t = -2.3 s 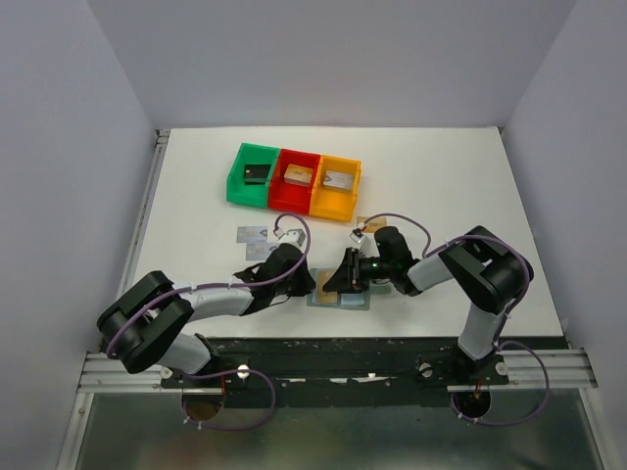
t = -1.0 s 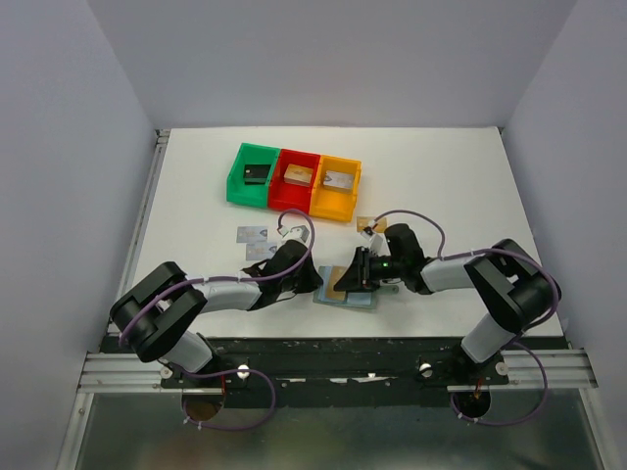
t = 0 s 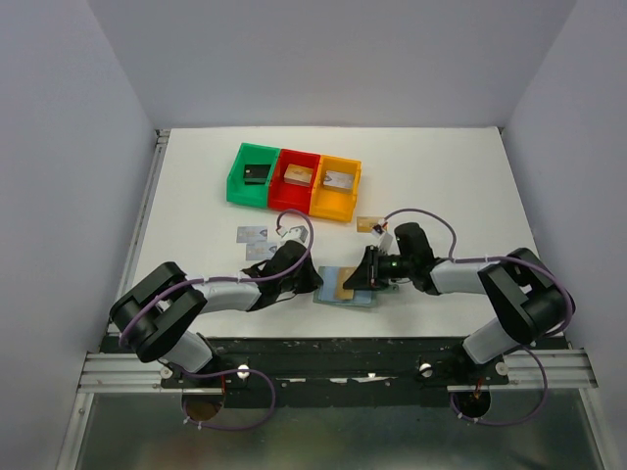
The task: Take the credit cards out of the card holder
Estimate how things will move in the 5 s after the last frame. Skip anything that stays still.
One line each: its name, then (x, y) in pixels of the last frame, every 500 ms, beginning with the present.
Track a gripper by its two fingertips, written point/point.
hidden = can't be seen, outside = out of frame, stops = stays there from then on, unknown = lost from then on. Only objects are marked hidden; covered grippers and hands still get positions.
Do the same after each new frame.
gold credit card: (346, 283) (349, 283) (362, 275) (365, 280) (357, 299) (355, 306) (345, 293) (329, 263) (333, 254) (349, 248) (371, 242)
robot's left gripper: (321, 282)/(321, 282) (320, 284)/(320, 284) (314, 288)/(314, 288) (310, 256)/(333, 261) (320, 265)/(327, 292) (338, 293)/(337, 301) (328, 289)/(328, 289) (307, 258)/(307, 258) (306, 255)/(306, 255) (289, 240)/(299, 256) (277, 250)/(293, 254)
robot's right gripper: (345, 285)/(346, 286) (350, 285)/(350, 285) (363, 284)/(363, 284) (376, 260)/(376, 260) (361, 299)/(361, 299) (357, 311)/(357, 311) (358, 294)/(363, 279) (345, 273)/(350, 264) (337, 259)/(337, 259) (360, 249)/(360, 249) (379, 247)/(379, 247)

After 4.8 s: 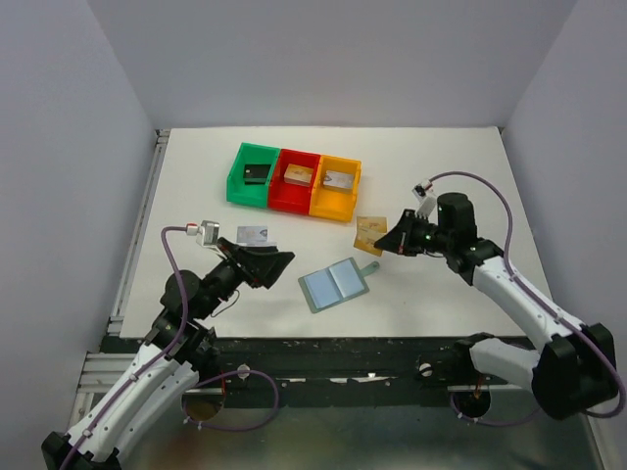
robot's left gripper: (277, 246)/(292, 251) (279, 254)/(295, 257) (281, 255)/(297, 257) (282, 255)/(298, 258) (283, 256)/(300, 259) (275, 260)/(294, 258) (278, 273)/(295, 269) (281, 277)/(297, 272) (286, 291)/(303, 287) (304, 288)/(320, 287) (306, 295)/(323, 294)
robot's right gripper: (376, 244)/(376, 244) (377, 241)/(377, 241) (373, 242)/(373, 242) (377, 245)/(378, 246) (383, 243)/(389, 246) (378, 250)/(391, 251) (376, 270)/(390, 272) (370, 267)/(375, 268) (373, 270)/(373, 270) (375, 284)/(375, 284) (374, 284)/(374, 284)

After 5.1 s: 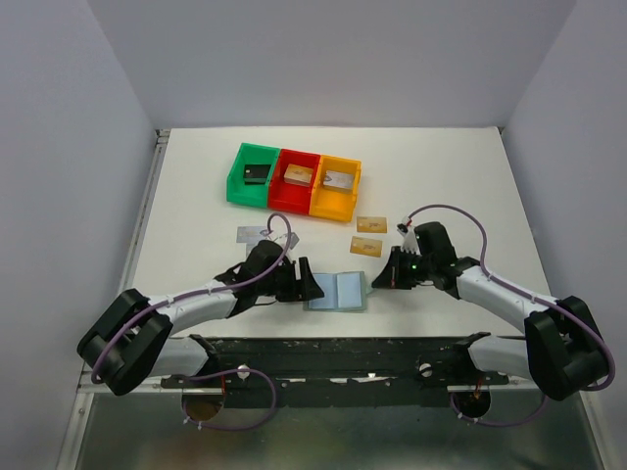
robot's left gripper: (306, 294)/(324, 294) (313, 293)/(330, 293) (332, 287)/(347, 291) (349, 284)/(363, 292) (341, 280)/(357, 286) (335, 286)/(353, 291) (338, 277)/(360, 286) (334, 278)/(356, 288) (335, 280)/(357, 291) stops

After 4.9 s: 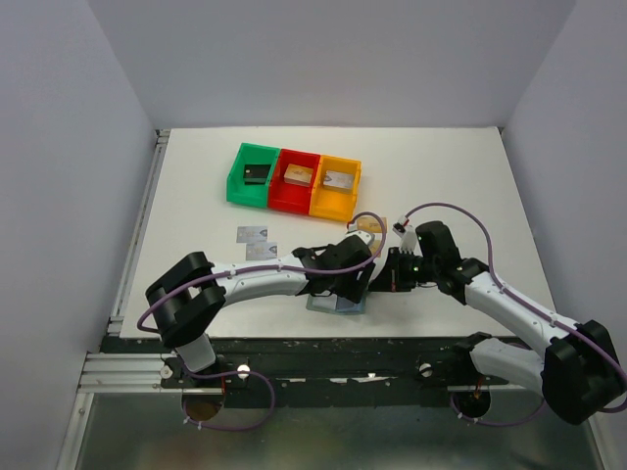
robot's left gripper: (338, 282)/(360, 293) (333, 281)/(356, 291) (323, 278)/(347, 287) (300, 282)/(325, 289) (313, 272)/(319, 273) (320, 280)/(321, 280) (315, 289)/(315, 289) (316, 290)/(316, 290) (316, 290)/(316, 290) (316, 290)/(316, 290) (309, 293)/(313, 294)
robot's right gripper: (370, 288)/(370, 288) (371, 288)/(371, 288) (373, 287)/(373, 287) (375, 284)/(384, 284) (349, 282)/(355, 281) (338, 288)/(344, 289) (335, 291)/(342, 293) (331, 291)/(337, 292) (330, 290)/(336, 292) (328, 291)/(333, 293) (325, 291)/(329, 294)

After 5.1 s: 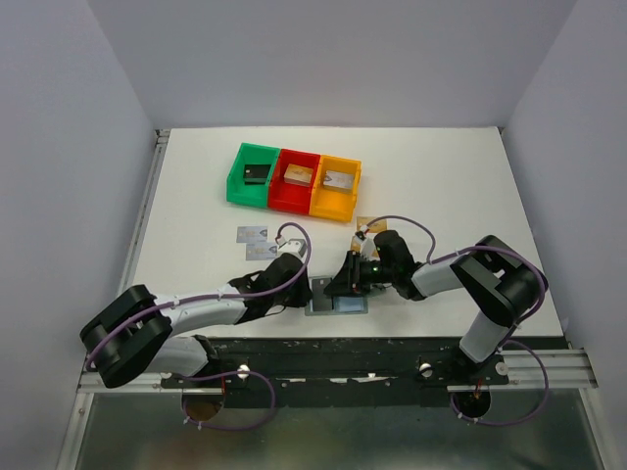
black credit card: (322, 295) (322, 296) (322, 296) (324, 296) (327, 295) (329, 294) (334, 295) (339, 292) (349, 291) (361, 286) (365, 275)
robot's left gripper: (307, 294)/(312, 294) (304, 295)/(306, 295) (308, 294)/(308, 294) (311, 292)/(311, 292) (313, 293)/(313, 293) (316, 293)/(316, 293) (316, 293)/(316, 293) (317, 293)/(317, 293) (316, 293)/(316, 293) (311, 299)/(311, 299) (305, 274)/(331, 283)
robot's right gripper: (324, 291)/(329, 293) (324, 292)/(328, 294) (324, 293)/(328, 295) (323, 293)/(327, 296) (319, 292)/(323, 295) (324, 294)/(328, 295) (329, 294)/(332, 295) (336, 292)/(338, 293) (345, 292)/(345, 292) (363, 290)/(363, 290) (365, 274)/(365, 274)

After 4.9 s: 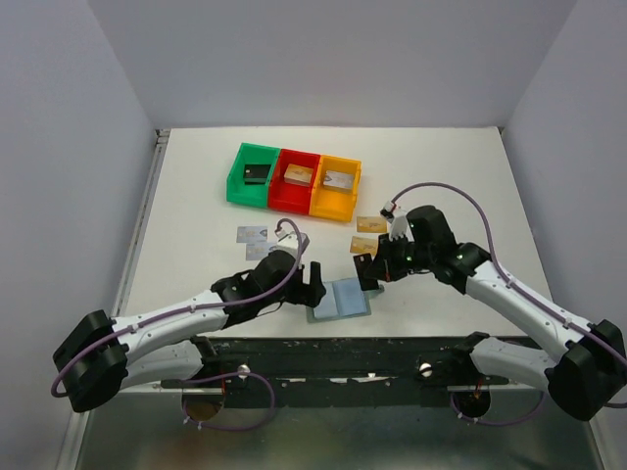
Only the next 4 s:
black credit card: (366, 272) (362, 287) (357, 301) (351, 307) (318, 265) (314, 250) (320, 247) (314, 253) (313, 253)
robot's left gripper: (299, 283)/(325, 290) (320, 269)/(334, 288) (341, 298)/(341, 307) (340, 305)/(340, 305) (306, 254)/(306, 254) (307, 246)/(307, 246) (310, 242)/(312, 241) (285, 246)/(302, 235) (233, 237)/(259, 222)
robot's right gripper: (366, 274)/(366, 274) (351, 299)/(351, 299) (351, 312)/(351, 312) (351, 314)/(353, 306) (370, 262)/(383, 253) (363, 270)/(377, 264) (363, 273)/(376, 266) (365, 273)/(380, 266) (393, 257)/(413, 253)

